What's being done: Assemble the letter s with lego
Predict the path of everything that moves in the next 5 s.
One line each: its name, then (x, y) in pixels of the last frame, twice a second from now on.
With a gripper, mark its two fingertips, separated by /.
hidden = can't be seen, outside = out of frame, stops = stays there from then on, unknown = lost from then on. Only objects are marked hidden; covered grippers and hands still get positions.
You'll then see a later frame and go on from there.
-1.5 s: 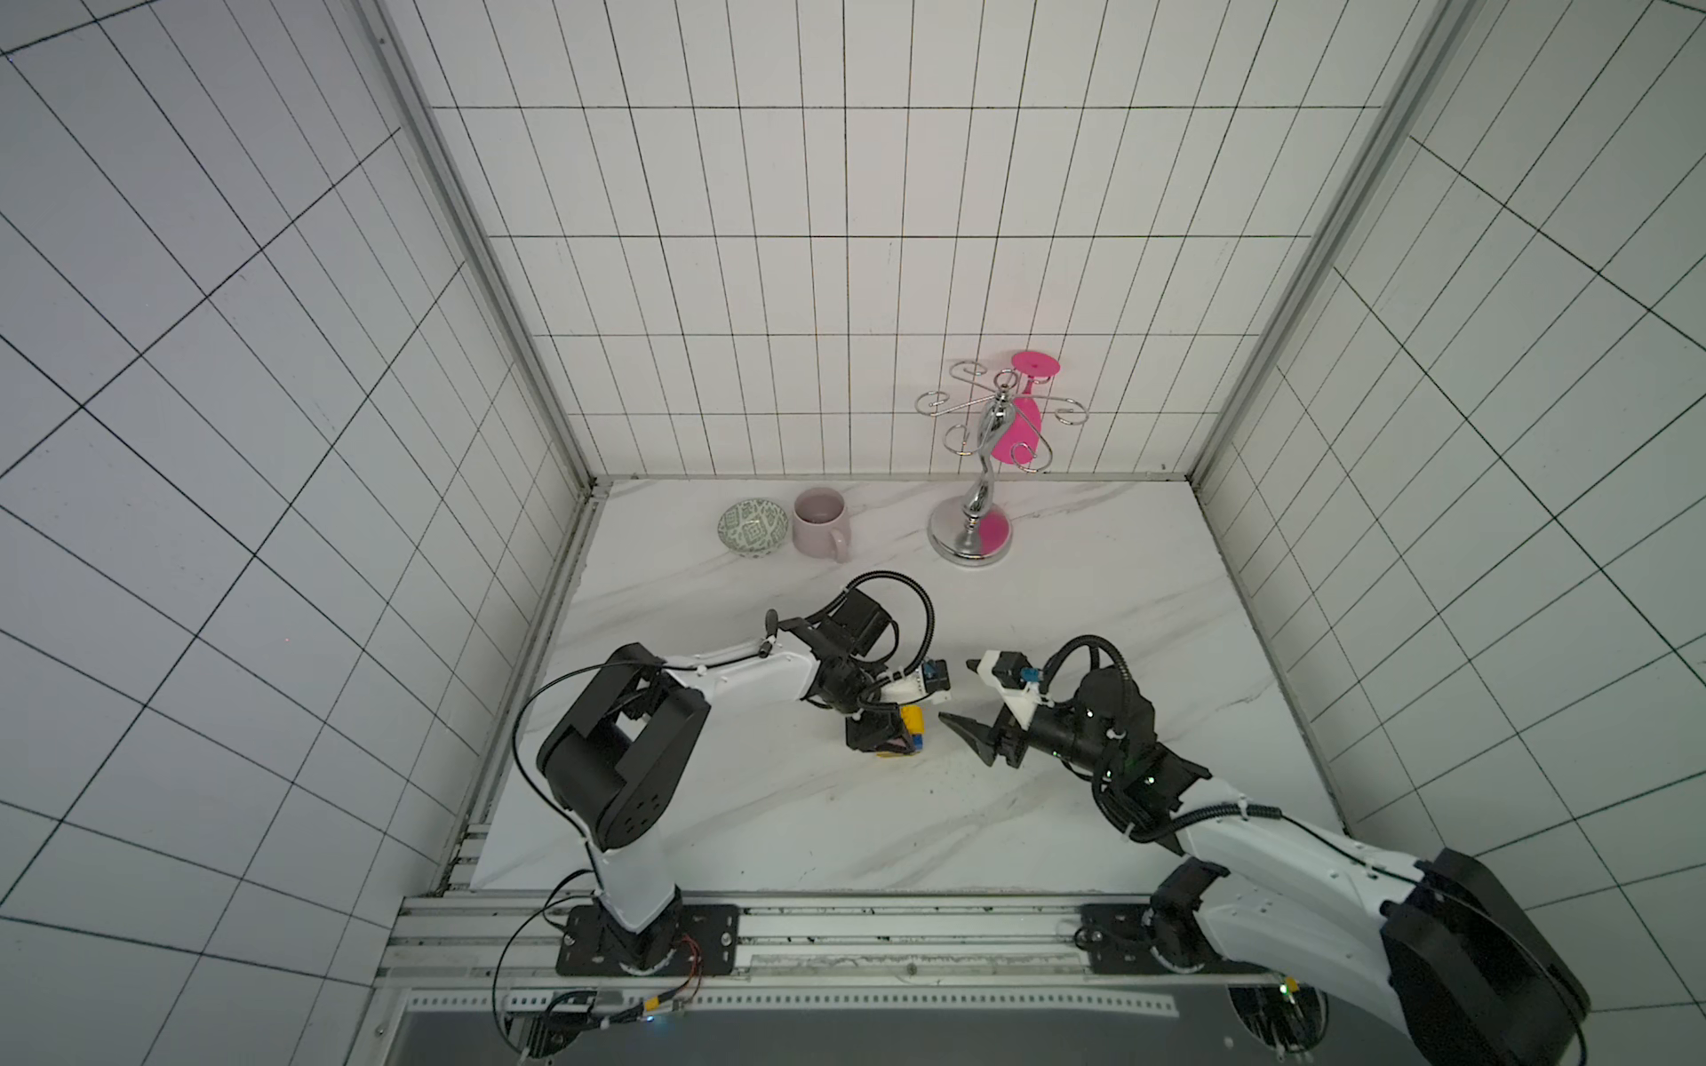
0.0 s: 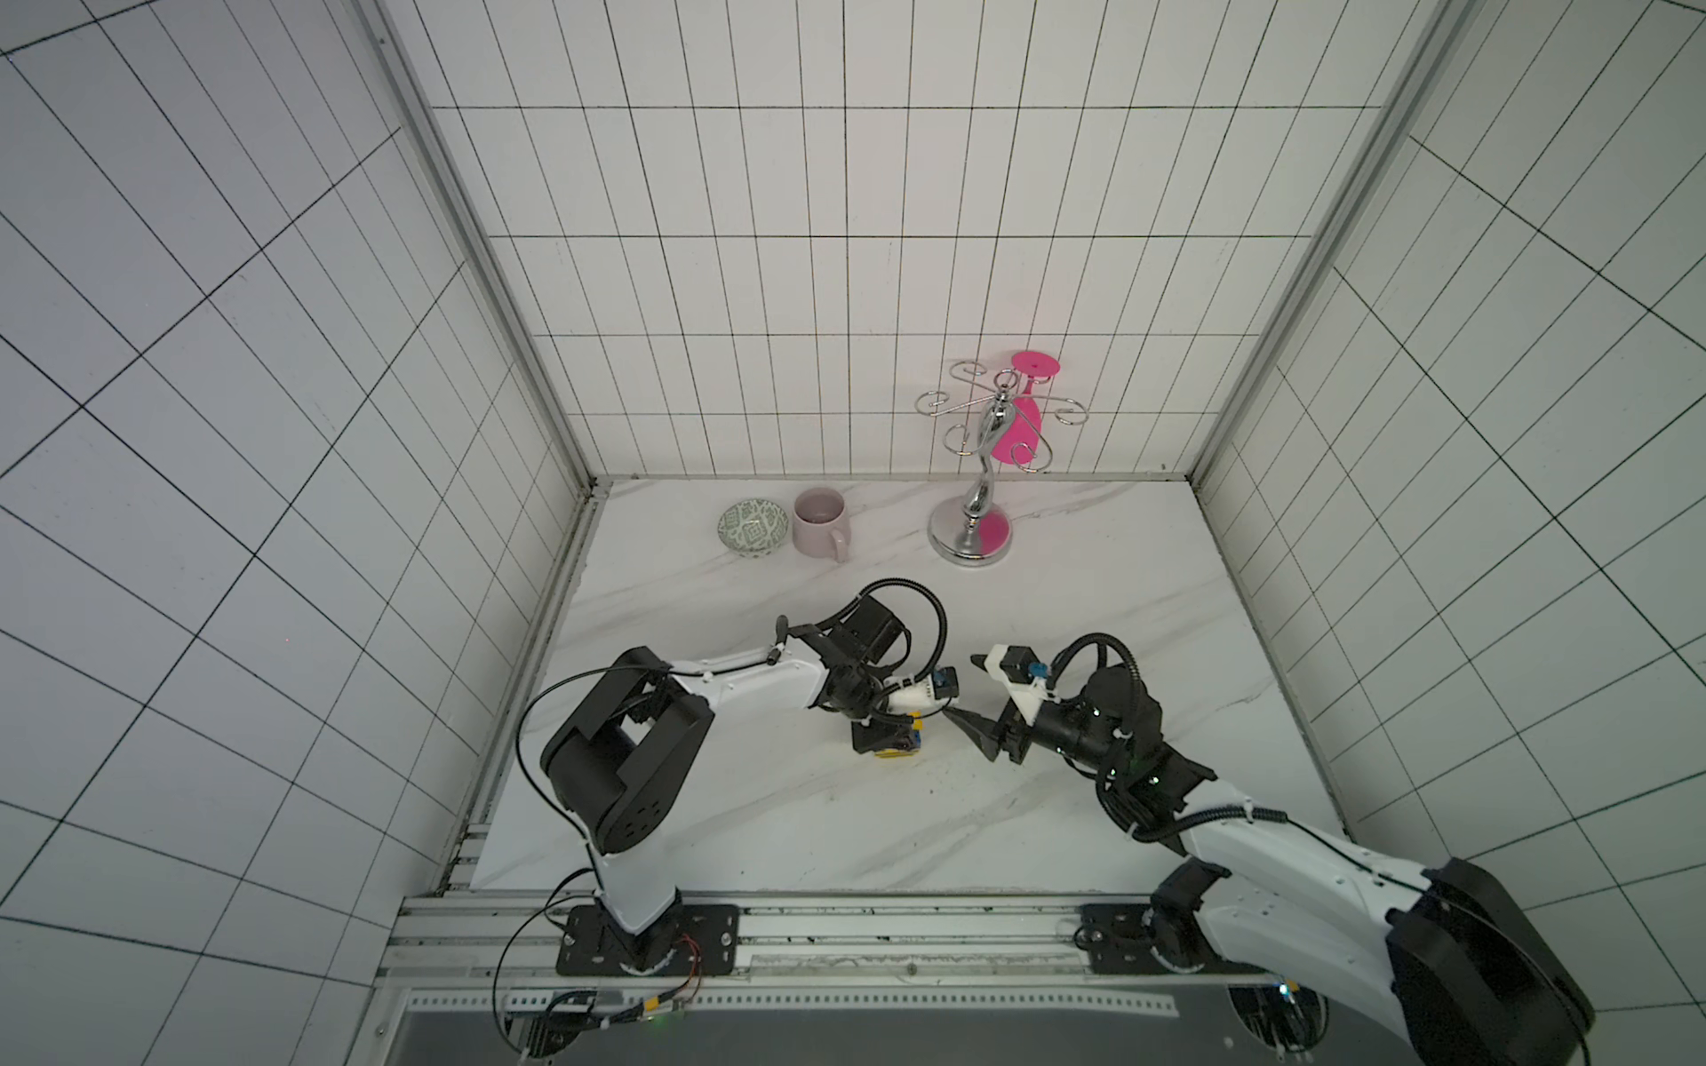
robot's left gripper: (909, 728)/(911, 747) (917, 691)/(925, 706) (908, 699)/(920, 714) (891, 684)/(910, 710) (867, 702)/(890, 738) (876, 705)/(901, 740) (867, 712)/(895, 744) (877, 717)/(893, 738) (882, 723)/(895, 739) (889, 713)/(902, 727) (907, 711)/(920, 719)
robot's right gripper: (944, 707)/(972, 660) (951, 702)/(981, 657) (962, 686)/(995, 643) (965, 689)/(999, 647) (970, 692)/(1004, 648) stops

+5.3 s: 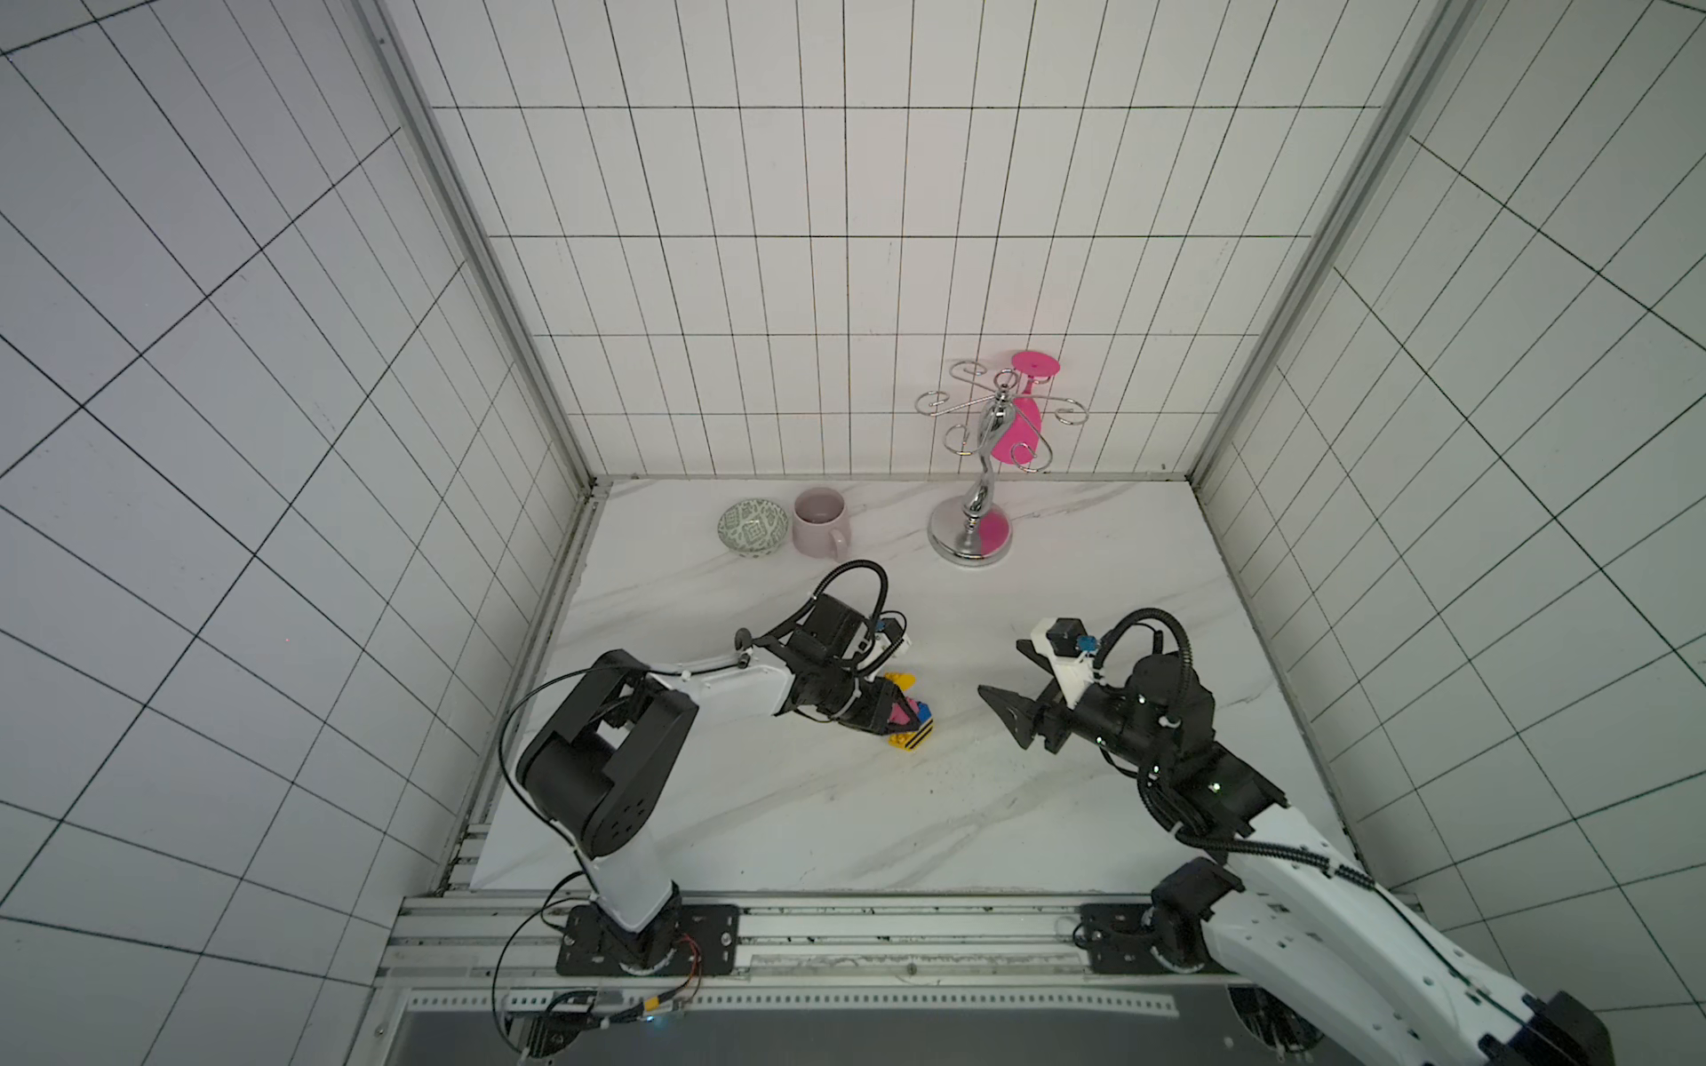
robot's left gripper: (905, 723)/(918, 725) (900, 726)/(913, 724) (898, 723)/(911, 720) (897, 721)/(912, 715) (899, 714)/(916, 706) (895, 706)/(912, 696) (884, 695)/(901, 684) (868, 685)/(886, 673) (799, 643)/(832, 632) (663, 606)/(722, 597) (662, 621)/(718, 617)
robot's right gripper: (980, 688)/(1017, 646) (977, 693)/(1014, 652) (977, 693)/(1014, 652) (976, 693)/(1013, 654) (975, 690)/(1012, 649) (978, 687)/(1016, 646) (980, 686)/(1017, 645) (981, 684)/(1019, 643) (990, 651)/(1036, 623) (1087, 611)/(1140, 616) (1080, 623)/(1135, 624)

